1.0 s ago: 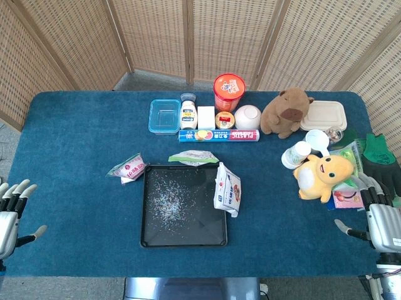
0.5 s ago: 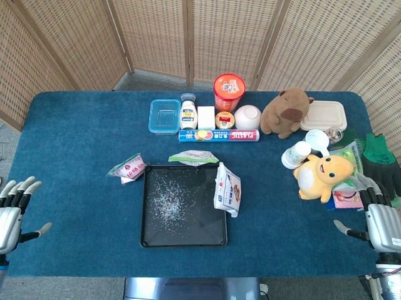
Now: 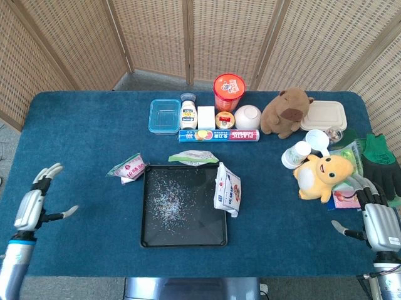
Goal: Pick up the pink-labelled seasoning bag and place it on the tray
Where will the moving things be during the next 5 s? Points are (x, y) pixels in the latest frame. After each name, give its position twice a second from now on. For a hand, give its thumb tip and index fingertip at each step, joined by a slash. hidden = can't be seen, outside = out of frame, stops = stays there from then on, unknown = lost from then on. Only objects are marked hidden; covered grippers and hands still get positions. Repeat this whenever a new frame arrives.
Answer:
pink-labelled seasoning bag: (128, 169) (128, 169) (128, 169) (128, 169) (130, 169) (127, 170) (117, 177) (115, 183) (124, 184) (129, 186) (133, 187)
left robot hand: (77, 207)/(62, 167) (105, 191)/(92, 155) (123, 187)/(113, 152) (135, 186)/(125, 152) (135, 181)/(128, 158) (131, 179)/(126, 160) (113, 185)/(115, 164) (107, 190)/(116, 170) (118, 186)/(135, 176) (125, 188)/(145, 186) (132, 187)/(151, 189)
right robot hand: (332, 221)/(347, 178) (334, 221)/(350, 177) (336, 219)/(352, 176) (336, 219)/(352, 176) (335, 219)/(352, 176) (336, 219)/(352, 175) (335, 219)/(351, 175) (333, 219)/(349, 175) (334, 219)/(351, 175) (337, 219)/(353, 175) (338, 218)/(356, 174)

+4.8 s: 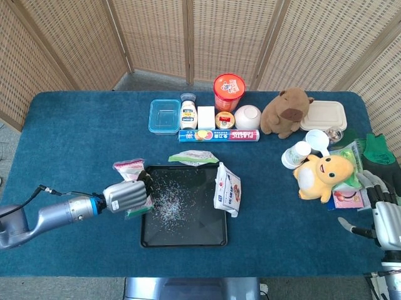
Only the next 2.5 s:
pink-labelled seasoning bag: (133, 188) (134, 186) (132, 182) (130, 176) (131, 176) (133, 186)
left robot hand: (132, 188)/(151, 191) (133, 186)/(152, 188) (129, 183)/(147, 179) (121, 181)/(130, 168) (122, 183)/(123, 168) (124, 194)/(129, 166)
right robot hand: (339, 218)/(357, 174) (337, 219)/(354, 174) (335, 219)/(352, 175) stops

